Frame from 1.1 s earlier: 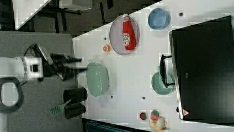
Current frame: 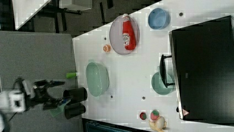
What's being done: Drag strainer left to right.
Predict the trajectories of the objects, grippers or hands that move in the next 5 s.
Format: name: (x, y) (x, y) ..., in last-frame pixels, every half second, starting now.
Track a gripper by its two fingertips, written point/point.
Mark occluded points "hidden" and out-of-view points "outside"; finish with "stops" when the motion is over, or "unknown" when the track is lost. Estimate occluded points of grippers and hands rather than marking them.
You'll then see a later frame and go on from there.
green oval strainer: (97, 79) (97, 79) (97, 79) (98, 79) (99, 80) (100, 80) (103, 81) (109, 81) (117, 81) (128, 78) (137, 77)
robot gripper: (65, 83)/(71, 99) (76, 81)/(80, 96) (86, 80)/(89, 92) (94, 78)/(95, 90) (98, 78)/(100, 90) (103, 77)/(104, 89) (106, 77)/(108, 89) (112, 76)/(113, 89) (120, 76)/(121, 89) (132, 73)/(133, 86) (141, 72)/(143, 87)

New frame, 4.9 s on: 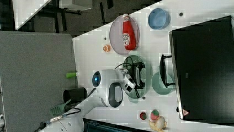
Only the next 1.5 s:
robot gripper: (141, 71)/(143, 86) (141, 74)/(142, 88) (140, 76)/(142, 91) (108, 70)/(113, 87)

